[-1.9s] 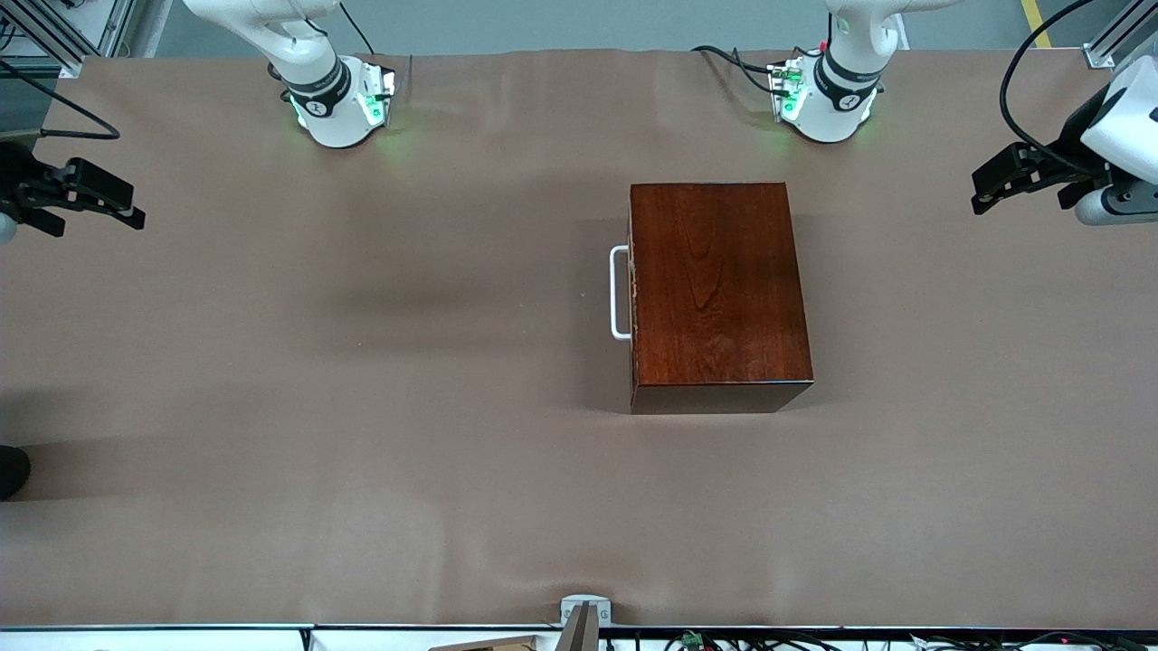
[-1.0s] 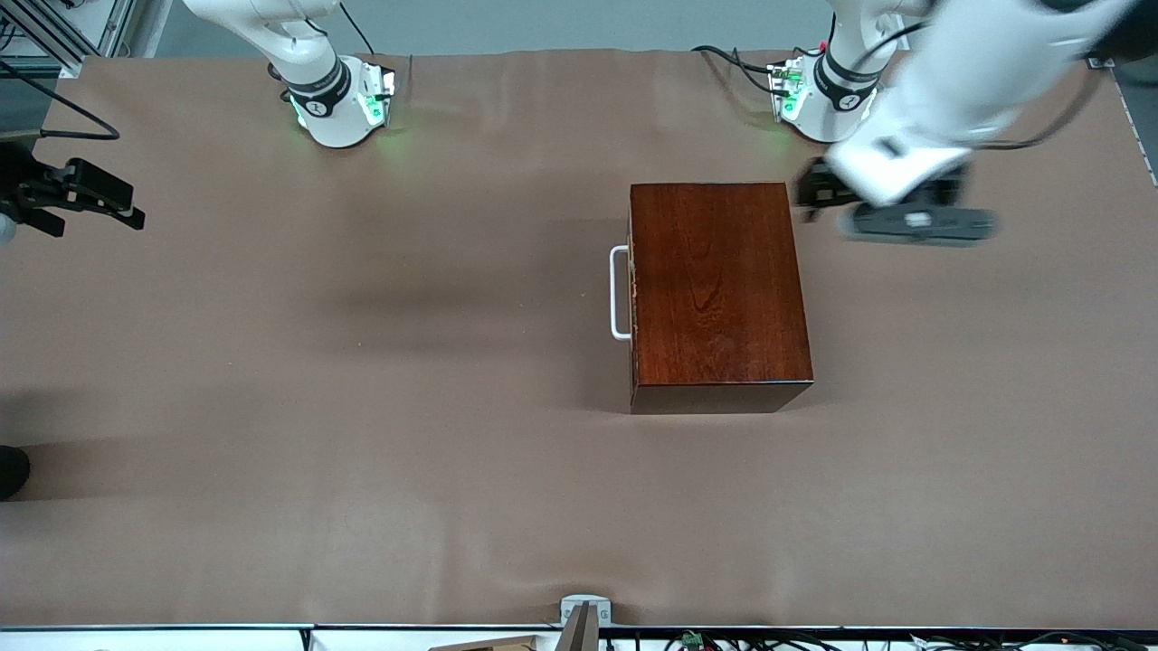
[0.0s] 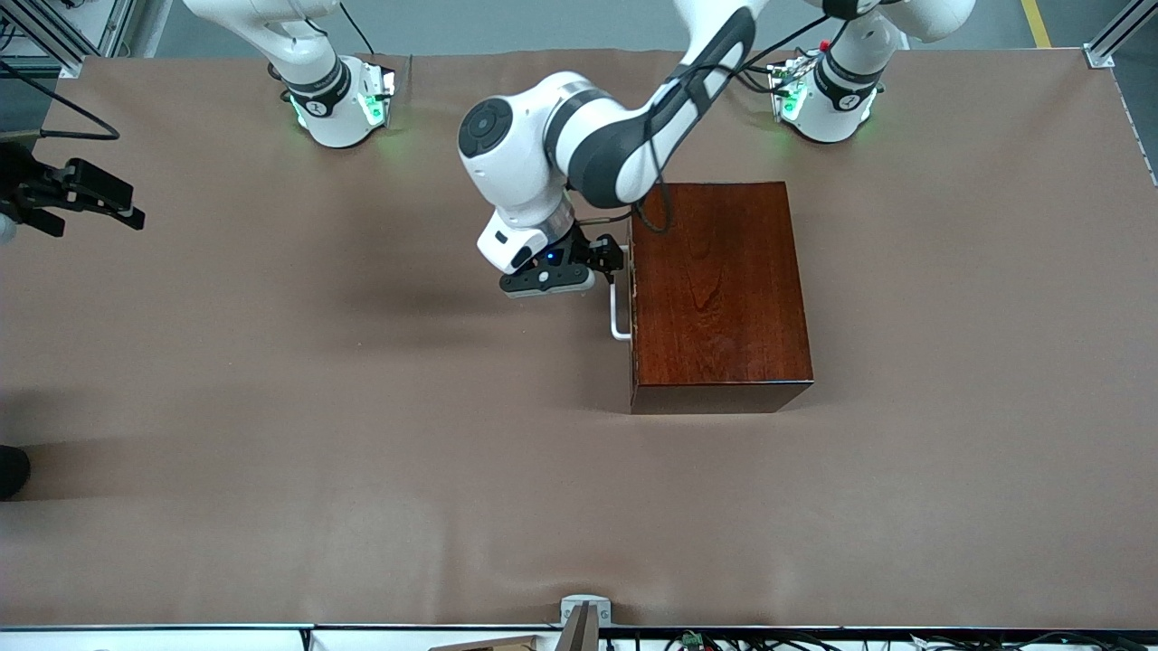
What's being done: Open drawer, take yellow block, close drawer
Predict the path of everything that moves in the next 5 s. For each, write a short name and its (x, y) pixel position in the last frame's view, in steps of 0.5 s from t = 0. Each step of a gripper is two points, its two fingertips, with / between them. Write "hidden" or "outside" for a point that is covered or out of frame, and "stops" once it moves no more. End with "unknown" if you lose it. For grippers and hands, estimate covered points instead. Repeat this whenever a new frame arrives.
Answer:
wooden drawer with white handle: (698, 295) (691, 295) (684, 295) (676, 295) (657, 295) (639, 295) (620, 295) stops
yellow block: hidden hidden hidden (642, 280) (624, 280) (605, 280) (588, 280) stops
robot's left gripper: (559, 288)/(612, 281) (572, 300)/(619, 294) (572, 300)/(618, 293) (547, 302)/(594, 293) (522, 304)/(571, 293) (508, 303)/(557, 293) (485, 301)/(535, 293) (477, 300)/(528, 292) (486, 288)/(536, 278) (513, 278)/(573, 265) (731, 290)/(806, 270)
robot's right gripper: (66, 229)/(140, 222) (67, 229)/(141, 222) (68, 229)/(142, 222) (68, 229)/(142, 222) (68, 229)/(142, 222) (68, 229)/(142, 222) (67, 230)/(141, 223) (69, 234)/(143, 228) (83, 266)/(154, 260) (107, 257)/(170, 267) (231, 225)/(286, 253)

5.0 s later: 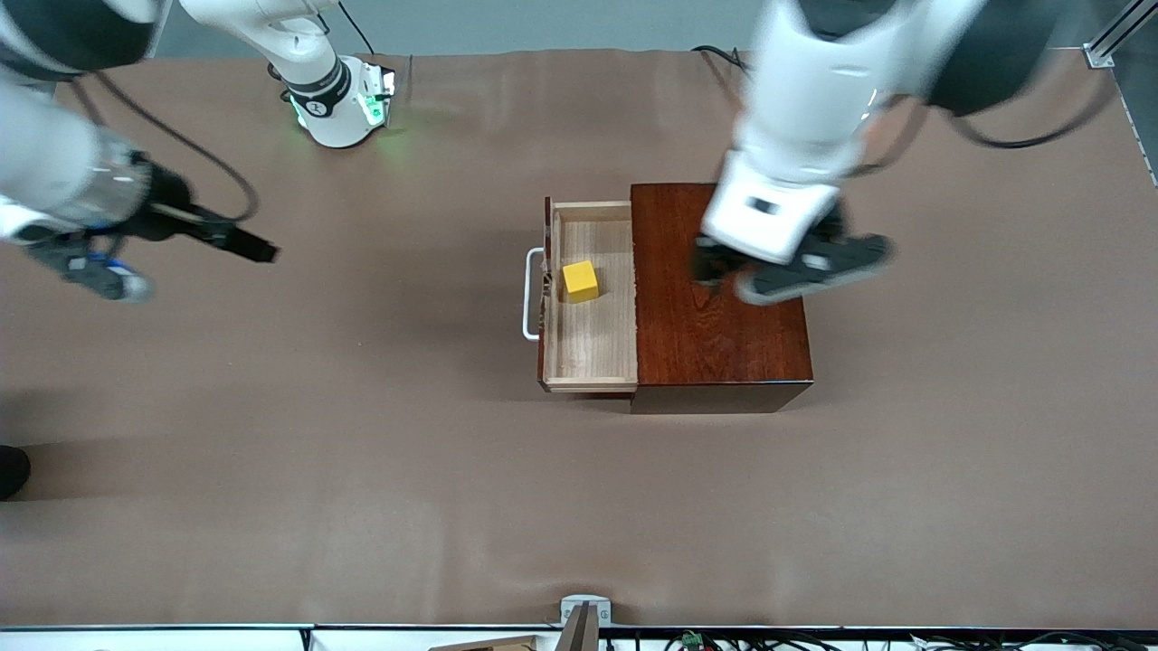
yellow block: (579, 280) (579, 280) (579, 280) (579, 280) (579, 280) (580, 280) (585, 279) (596, 274) (505, 272) (383, 271) (283, 275)
robot's left gripper: (715, 289)/(789, 269) (873, 290)/(954, 282) (940, 253)/(1022, 248) (985, 247)/(1068, 244) (974, 217)/(1056, 215) (988, 217)/(1070, 217) stops
robot's right gripper: (219, 227)/(274, 254) (381, 212)/(423, 257) (494, 222)/(526, 269) (546, 236)/(571, 282) (581, 250)/(600, 296) (569, 254)/(588, 299) (563, 268)/(577, 302) (577, 272)/(587, 300) (533, 260)/(545, 290) (398, 283)/(417, 313) (228, 273)/(260, 292)

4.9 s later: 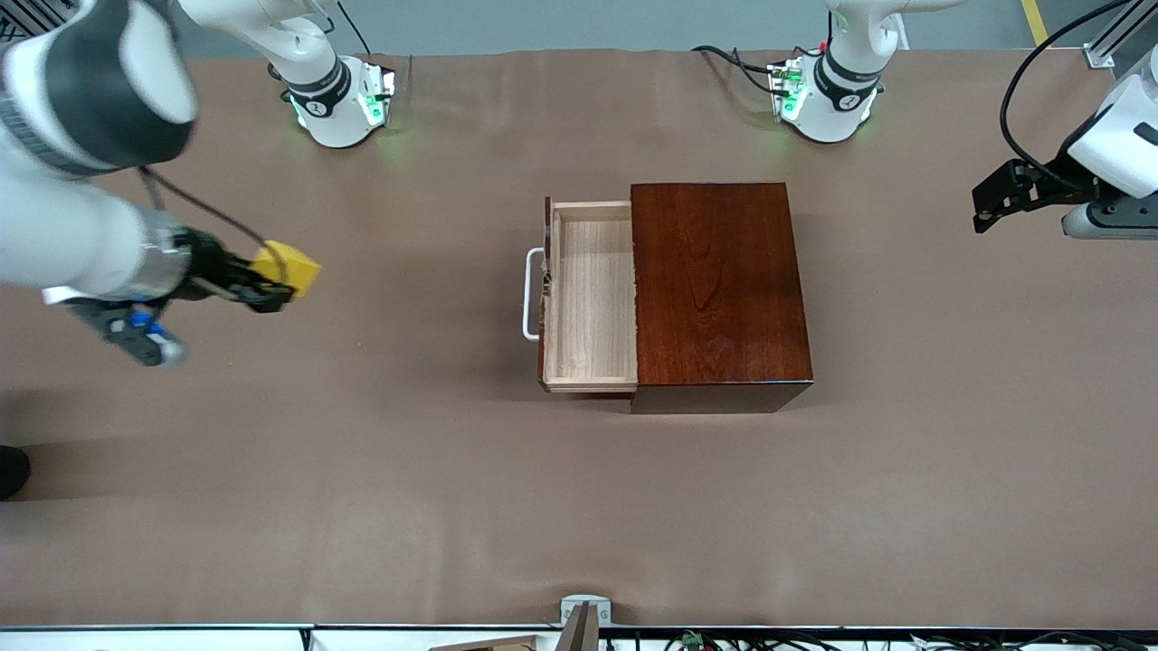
wooden drawer with white handle: (613, 295) (613, 295) (613, 295) (613, 295) (613, 295) (613, 295) (614, 295) (626, 295) (666, 295) (698, 295) (698, 295)
yellow block: (286, 269) (270, 297) (255, 325) (258, 338) (276, 336) stops
robot's left gripper: (987, 224)/(1071, 224) (933, 227)/(1012, 228) (756, 274)/(824, 260) (599, 295)/(655, 267) (500, 305)/(545, 273) (470, 320)/(504, 285) (497, 324)/(518, 284) (507, 323)/(528, 282) (567, 327)/(584, 282) (594, 329)/(609, 282) (571, 335)/(594, 289)
robot's right gripper: (259, 272)/(289, 292) (195, 284)/(228, 296) (216, 342)/(246, 346) (243, 349)/(270, 350) (256, 345)/(282, 346) (247, 338)/(292, 340) (210, 328)/(260, 329) (132, 302)/(196, 301) (64, 228)/(139, 224) (70, 237)/(141, 235) (60, 226)/(132, 223)

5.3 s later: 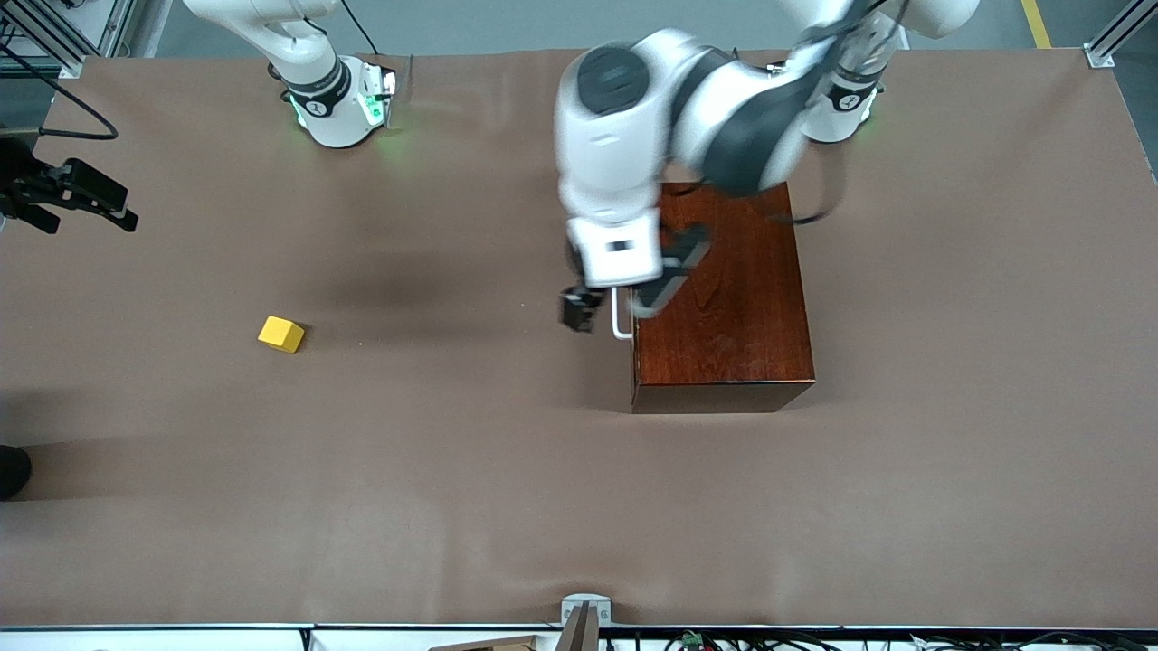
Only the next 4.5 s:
robot's left gripper: (586, 330)/(623, 283) (772, 339)/(828, 299) (885, 286)/(956, 266) (904, 238)/(976, 225) (916, 229)/(992, 220) (931, 228)/(1009, 221) (954, 234)/(1033, 226) (967, 231)/(1047, 224) (980, 230)/(1062, 224) (981, 223)/(1062, 217)

